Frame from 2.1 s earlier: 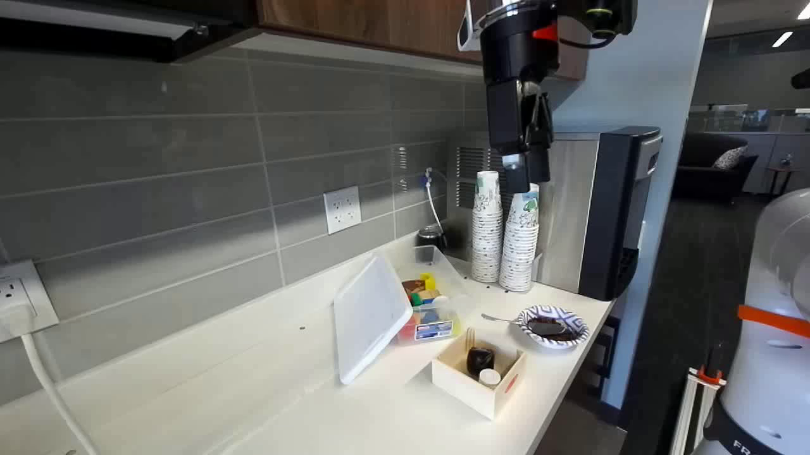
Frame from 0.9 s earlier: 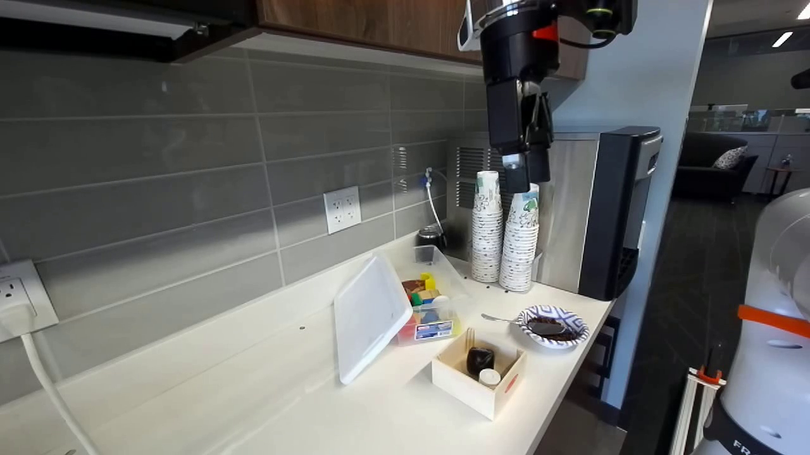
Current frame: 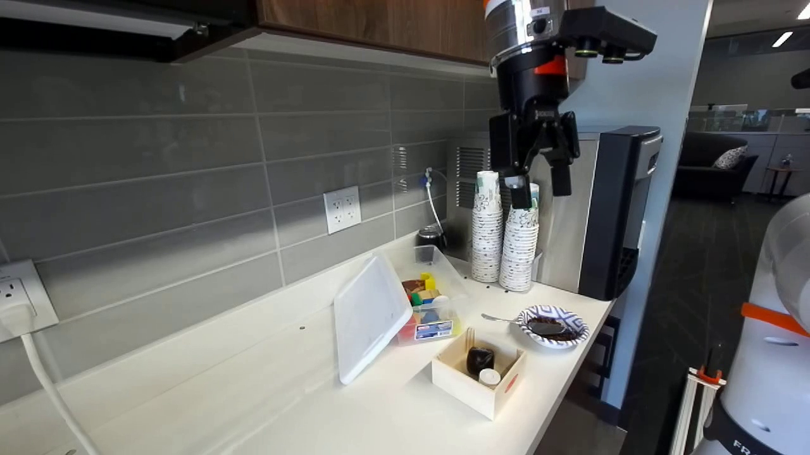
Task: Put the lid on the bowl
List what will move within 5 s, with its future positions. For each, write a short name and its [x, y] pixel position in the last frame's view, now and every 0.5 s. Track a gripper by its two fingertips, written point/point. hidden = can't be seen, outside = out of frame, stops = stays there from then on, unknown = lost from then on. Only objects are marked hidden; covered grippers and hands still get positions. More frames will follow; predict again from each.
gripper: [561, 196]/[525, 208] [551, 229]/[504, 235] [522, 259]/[477, 257] [513, 276]/[468, 271] [508, 282]/[464, 273] [482, 294]/[446, 274] [441, 273]/[413, 249] [421, 287]/[391, 268] [408, 276]/[381, 257] stops

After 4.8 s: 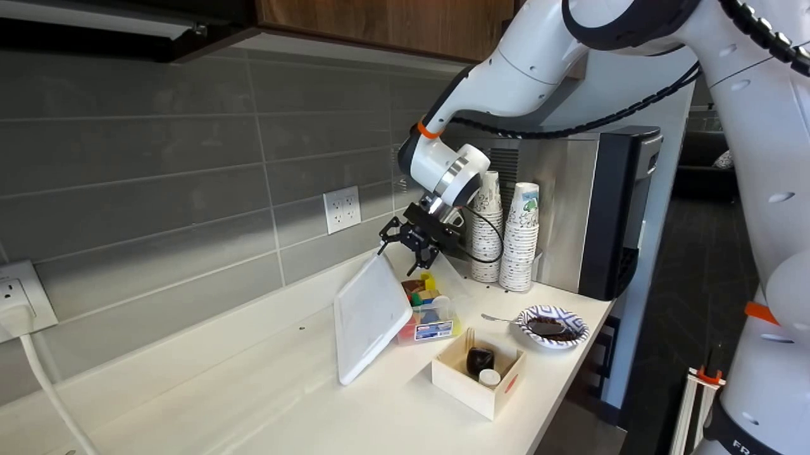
white plastic lid: [370, 315] [370, 315] [370, 315] [370, 315] [370, 315] [370, 315] [370, 315] [368, 316] [368, 316] [373, 305] [382, 281]
gripper: [408, 274]/[381, 255] [413, 270]/[383, 257] [416, 262]/[385, 254] [415, 260]/[382, 255] [410, 264]/[376, 260] [405, 268]/[370, 264] [405, 272]/[370, 269] [397, 276]/[378, 274] [394, 278]/[386, 277] [396, 267]/[388, 266] [410, 248]/[402, 246]

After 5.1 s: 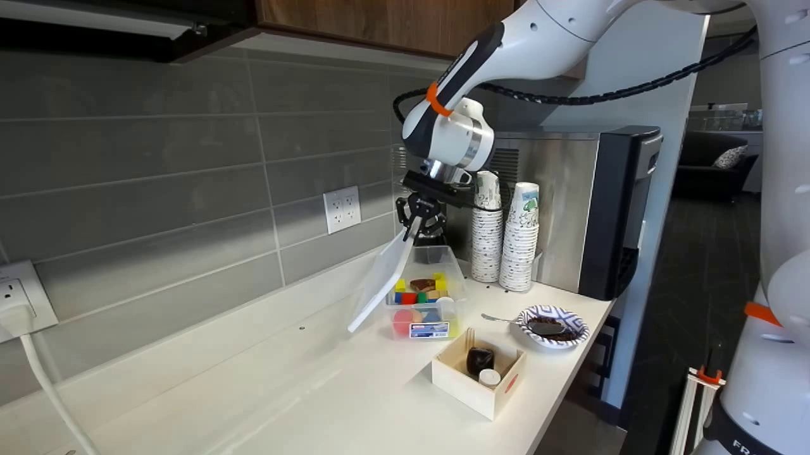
white plastic lid: [385, 274] [396, 263] [404, 260] [414, 257] [425, 256] [429, 260] [434, 263] [440, 268] [449, 274] stops
clear plastic container of toys: [424, 297] [425, 297] [427, 297] [432, 298] [439, 300] [442, 301] [445, 302] stops
gripper: [414, 244]/[406, 241] [429, 233]/[422, 229] [437, 234]/[430, 230] [449, 232]/[442, 228] [459, 233]/[452, 229] [466, 240]/[459, 236] [472, 245]/[465, 241] [485, 257]/[478, 254] [501, 270]/[489, 266] [522, 286]/[490, 277] [523, 290]/[488, 282]

